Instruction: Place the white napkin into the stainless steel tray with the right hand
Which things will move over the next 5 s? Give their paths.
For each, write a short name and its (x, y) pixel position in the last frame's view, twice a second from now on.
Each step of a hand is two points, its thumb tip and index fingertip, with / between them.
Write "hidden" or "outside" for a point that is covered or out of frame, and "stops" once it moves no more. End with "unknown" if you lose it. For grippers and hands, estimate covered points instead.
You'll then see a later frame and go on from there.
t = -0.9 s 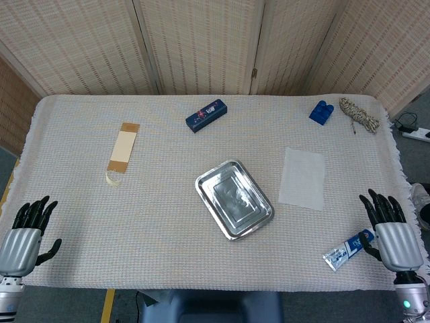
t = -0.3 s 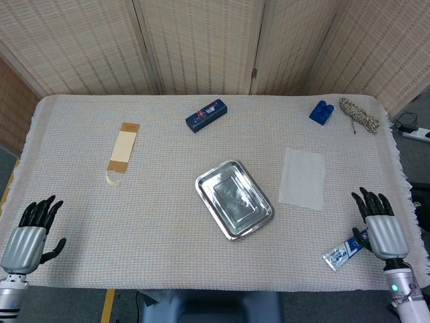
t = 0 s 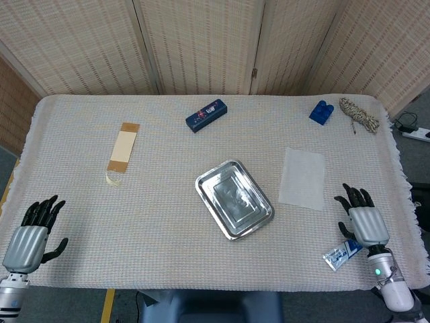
white napkin: (302, 179) (302, 179) (302, 179) (302, 177) (300, 178) (302, 180) (300, 178) (288, 179) (262, 191) (238, 200) (235, 202)
left robot hand: (66, 240)/(64, 202) (62, 240)/(59, 201) (61, 240)/(58, 202) (60, 239)/(56, 200) (59, 238)/(55, 200) (60, 239)/(56, 201) (61, 239)/(57, 201) (62, 240)/(58, 201) (60, 239)/(55, 200) (57, 238)/(52, 199) (56, 238)/(50, 199)
right robot hand: (341, 224)/(336, 198) (330, 214)/(327, 191) (315, 213)/(311, 191) (314, 209)/(310, 194) (314, 208)/(311, 195) (318, 194)/(320, 184) (321, 187)/(322, 174) (302, 180)/(301, 165) (266, 179)/(262, 163) (244, 176)/(239, 159) (255, 192)/(249, 176)

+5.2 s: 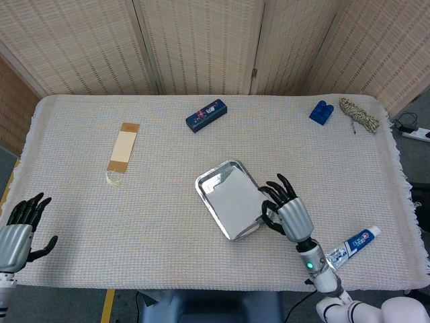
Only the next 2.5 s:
right robot hand: (265, 203)/(259, 189) (271, 210)/(266, 198) (267, 205)/(262, 190) (263, 201)/(259, 178) (266, 214)/(255, 182) (265, 218)/(253, 182)

